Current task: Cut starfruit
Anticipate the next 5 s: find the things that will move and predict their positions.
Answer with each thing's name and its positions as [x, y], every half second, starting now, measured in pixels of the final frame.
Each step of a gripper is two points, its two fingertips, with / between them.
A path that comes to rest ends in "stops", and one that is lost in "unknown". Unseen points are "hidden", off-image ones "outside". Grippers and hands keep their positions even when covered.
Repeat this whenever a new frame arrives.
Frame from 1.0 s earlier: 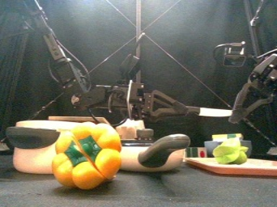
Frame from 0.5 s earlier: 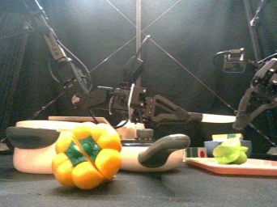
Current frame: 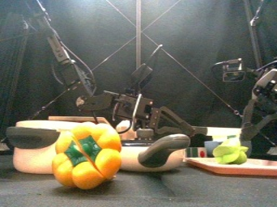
white-bladed knife with dark handle: [217, 132] [217, 135] [217, 137] [217, 142] [217, 146] [215, 148] [212, 148] [210, 147] [212, 146] stops
cream pot with gray handle: [53, 146] [53, 146] [53, 146] [53, 146] [53, 146] [49, 146] stops
left gripper: [194, 131]/[193, 129] [195, 136]/[193, 134] [196, 140]/[194, 138] [193, 144]/[192, 142] [193, 147]/[192, 145] [187, 150]/[185, 148] [183, 150]/[181, 148] [184, 149]/[182, 147] [188, 146]/[187, 144] [191, 146]/[189, 143] [192, 146]/[190, 144]
right gripper: [243, 141]/[241, 138] [243, 144]/[241, 141] [244, 146]/[242, 144] [243, 152]/[242, 149] [244, 158]/[242, 155] [250, 163]/[248, 160] [247, 155]/[244, 153] [243, 149]/[241, 147] stops

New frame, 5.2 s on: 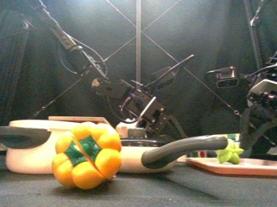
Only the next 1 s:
white-bladed knife with dark handle: [214, 146] [214, 150] [215, 153]
left gripper: [192, 146]/[190, 144] [190, 151]/[189, 149] [190, 155]/[188, 153]
right gripper: [242, 150]/[240, 147] [243, 155]/[241, 153] [245, 160]/[242, 157]

